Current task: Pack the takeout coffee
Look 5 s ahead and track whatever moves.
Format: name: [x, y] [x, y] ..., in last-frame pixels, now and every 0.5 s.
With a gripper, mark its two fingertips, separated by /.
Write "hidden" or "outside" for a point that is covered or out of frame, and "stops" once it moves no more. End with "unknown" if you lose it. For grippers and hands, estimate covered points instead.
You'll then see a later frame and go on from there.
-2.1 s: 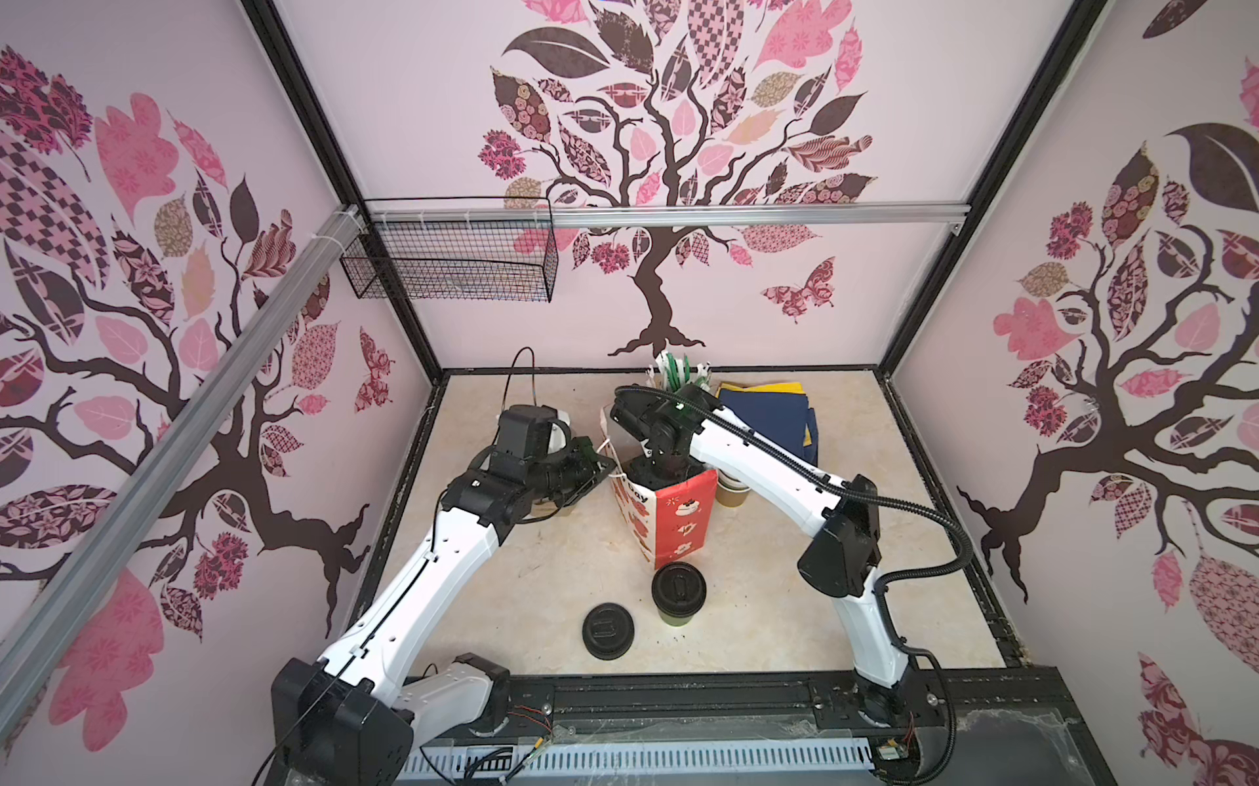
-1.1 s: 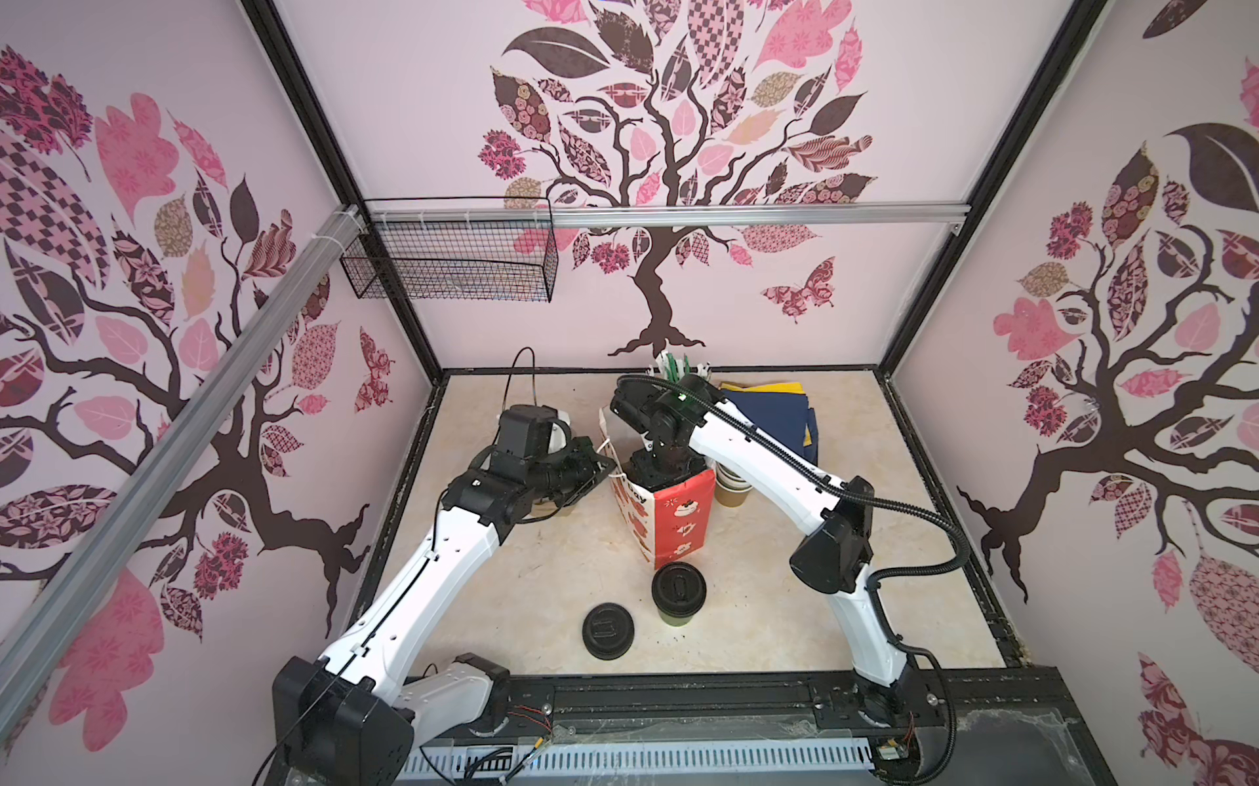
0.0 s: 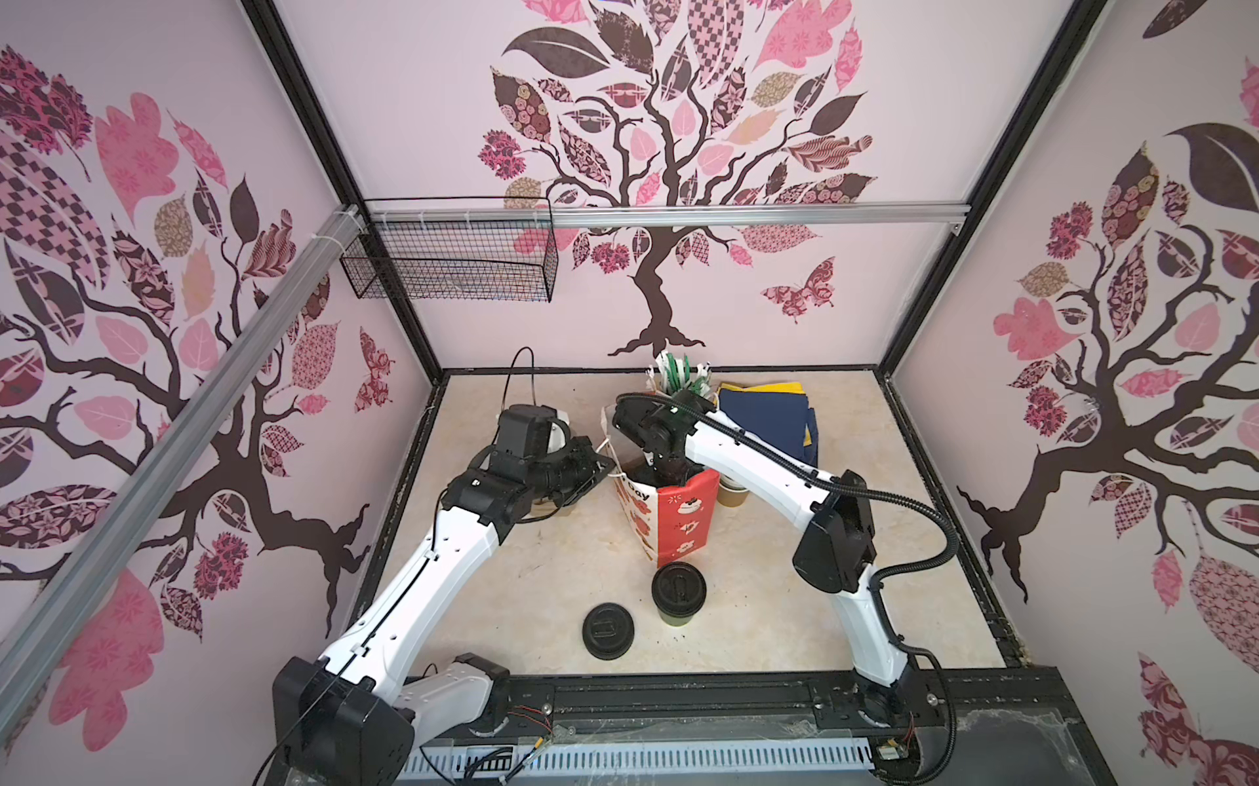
robot's right gripper: [653, 502]/[684, 489] [652, 503]/[682, 491] [651, 506]/[681, 493] [651, 507]/[681, 494] [649, 503]/[681, 489] [637, 491]/[680, 475] [636, 489]/[678, 474] [637, 479]/[678, 464] [635, 479]/[670, 465] [633, 476]/[672, 460] [617, 431]/[659, 419]

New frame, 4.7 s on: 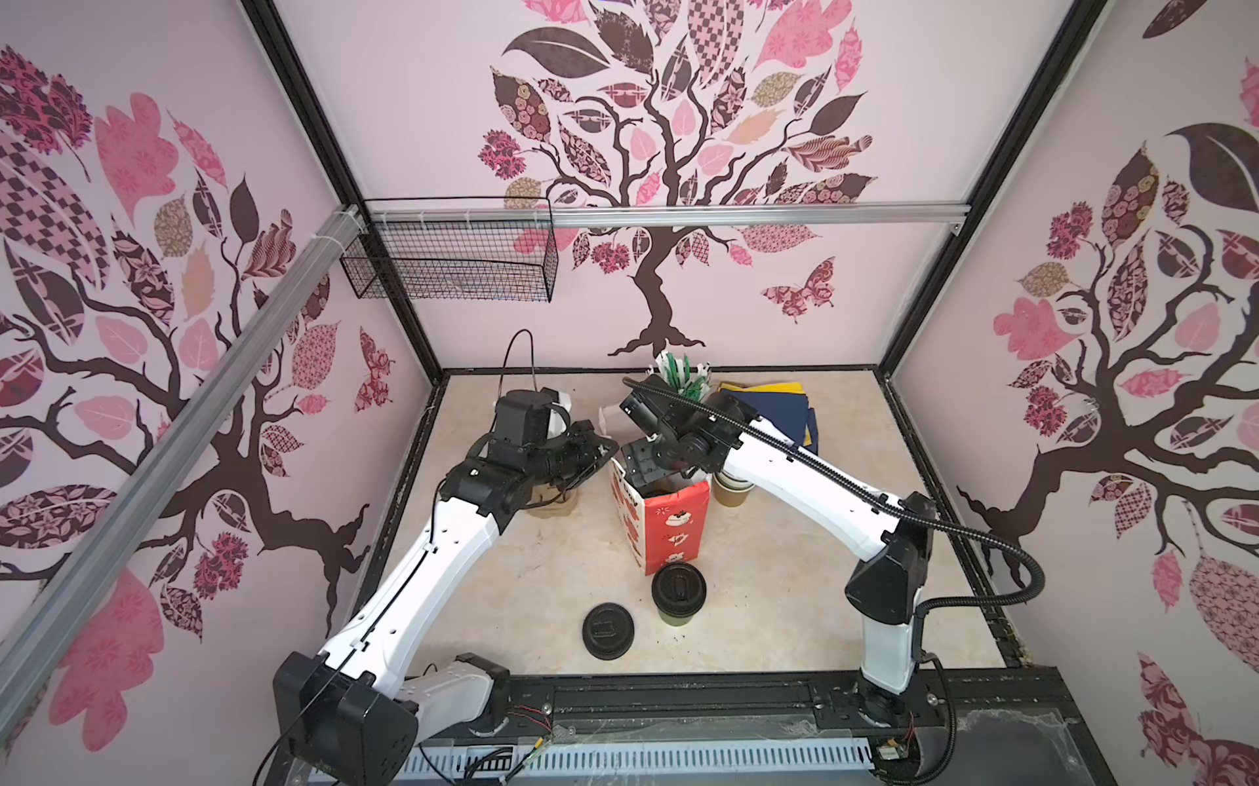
robot's left gripper: [616, 447]/[617, 446] [608, 451]/[619, 442] [566, 461]/[595, 439] [552, 410]/[590, 399] [572, 386]/[608, 393] [584, 394]/[612, 409] [594, 403]/[600, 406] [584, 401]/[585, 401] [582, 426]/[583, 425] [582, 444]/[583, 443] [560, 450]/[573, 440]
robot's right gripper: [633, 465]/[674, 450] [626, 432]/[668, 419] [682, 452]/[721, 451] [684, 458]/[698, 455] [679, 442]/[680, 441] [674, 434]/[675, 433] [660, 420]/[698, 406] [704, 455]/[747, 454] [692, 443]/[729, 458] [688, 457]/[722, 465] [701, 460]/[710, 461]

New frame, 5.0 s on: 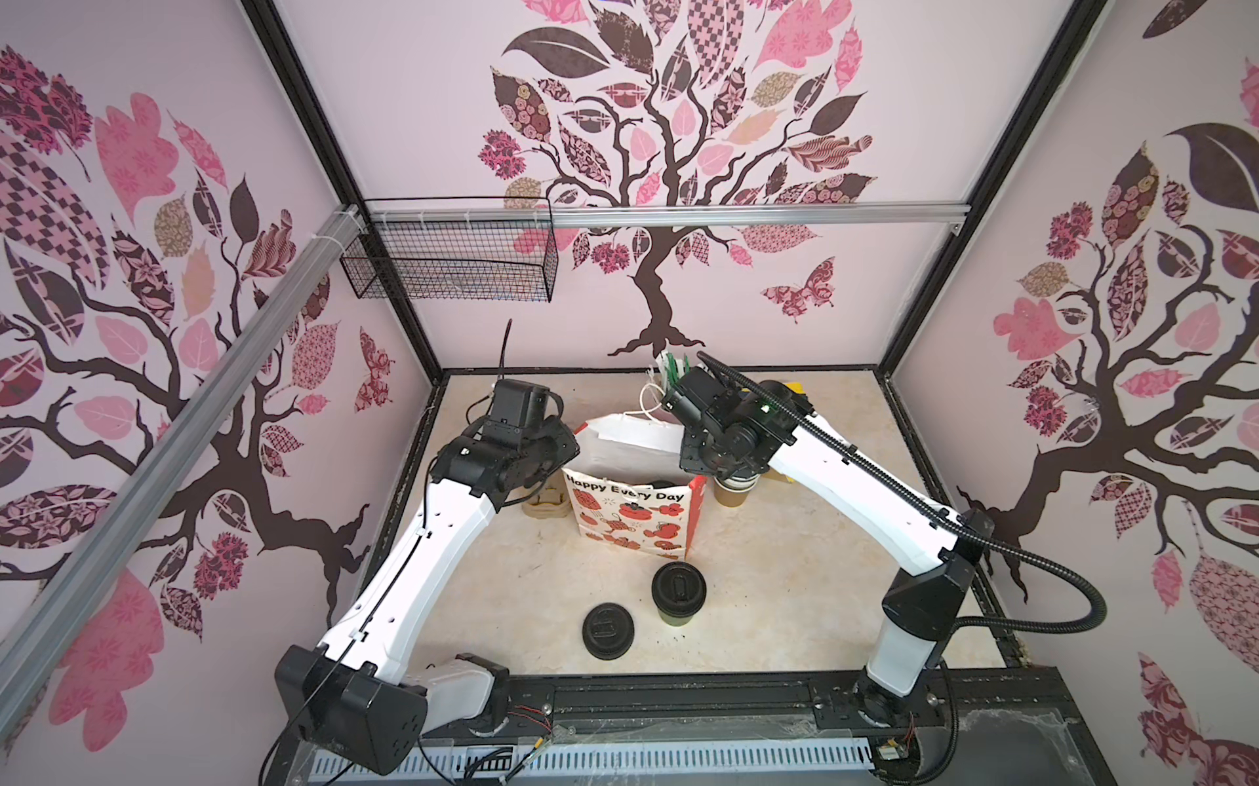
red and white paper bag: [635, 487] [633, 479] [630, 471] [628, 468] [631, 459] [629, 456] [631, 462] [636, 470] [642, 468] [648, 467] [653, 466]
robot's left gripper: [558, 450]/[572, 439] [535, 416]/[572, 414] [578, 395]/[608, 409] [604, 409]/[613, 415] [603, 410]/[604, 411] [595, 416]/[596, 416] [599, 434]/[599, 433] [594, 449]/[597, 446] [570, 457]/[594, 440] [558, 451]/[592, 430] [576, 445]/[606, 420]
robot's right gripper: [701, 459]/[708, 460] [679, 422]/[681, 422] [664, 405]/[696, 403] [701, 417]/[735, 417] [714, 422]/[749, 423] [716, 425]/[751, 429] [684, 430]/[725, 435] [669, 431]/[700, 434] [670, 428]/[681, 428] [684, 414]/[685, 414] [679, 408]/[684, 407]

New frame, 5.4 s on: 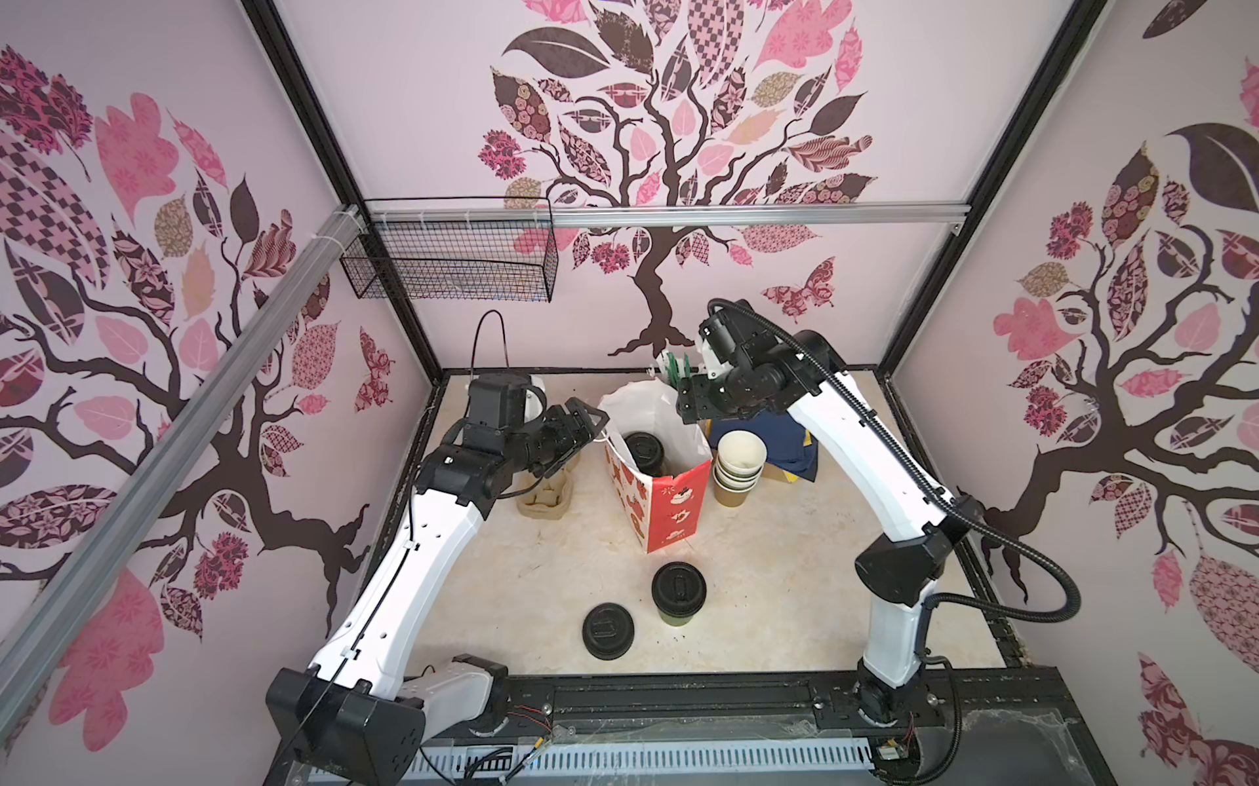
green cup with black lid: [679, 593] [679, 593] [679, 593] [679, 593] [679, 593] [679, 593] [687, 589] [725, 560] [739, 529] [716, 489] [693, 455]
robot's left gripper: [577, 443]/[606, 417] [563, 449]/[590, 420] [542, 465]/[568, 433] [537, 469]/[562, 437] [536, 470]/[562, 437] [537, 470]/[562, 437] [539, 471]/[565, 438] [575, 466]/[602, 441] [591, 458]/[613, 438] stops
robot's right gripper: [677, 408]/[718, 404] [694, 517]/[742, 501] [672, 597]/[720, 572] [663, 600]/[703, 575] [660, 597]/[698, 574] [660, 599]/[696, 576] [668, 598]/[702, 577] [705, 566]/[742, 547] [725, 531]/[764, 513] [718, 487]/[758, 472] [684, 445]/[723, 433]

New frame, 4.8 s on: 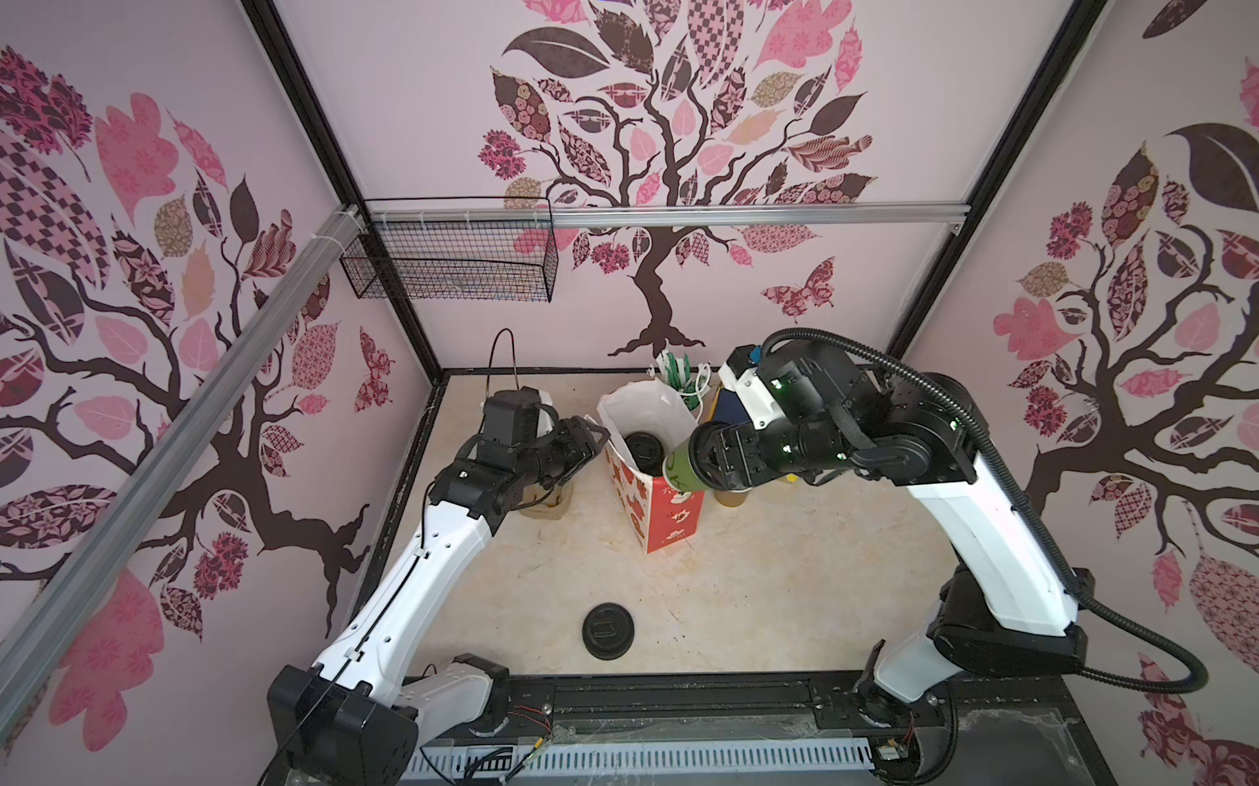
red and white paper bag: [655, 466] [655, 466] [655, 466] [655, 464] [651, 472] [650, 476] [651, 476] [645, 480] [644, 486] [649, 493] [655, 501]
coffee cup with black lid: [643, 458] [643, 458] [643, 458] [643, 458] [637, 463] [633, 466] [633, 466] hidden hidden hidden [639, 485]
green cup with black lid: [700, 462] [677, 440] [663, 448] [661, 450] [664, 458] [664, 461] [663, 460] [652, 473] [649, 484] [657, 489] [666, 495]
robot's left gripper: [589, 451]/[608, 433] [585, 451]/[607, 431] [582, 438]/[603, 420] [598, 429]/[601, 426] [607, 440]/[608, 439] [610, 457]/[611, 457] [607, 457]/[607, 457] [606, 459]/[606, 458] [605, 461]/[606, 461] [614, 471]/[614, 470] [613, 474]/[614, 474]
robot's right gripper: [701, 461]/[739, 448] [668, 426]/[707, 418] [646, 451]/[681, 441] [647, 457]/[682, 446] [650, 466]/[684, 455] [655, 482]/[687, 470] [649, 475]/[681, 462] [643, 481]/[675, 468] [641, 514]/[672, 497] [657, 515]/[691, 500] [649, 507]/[683, 494]

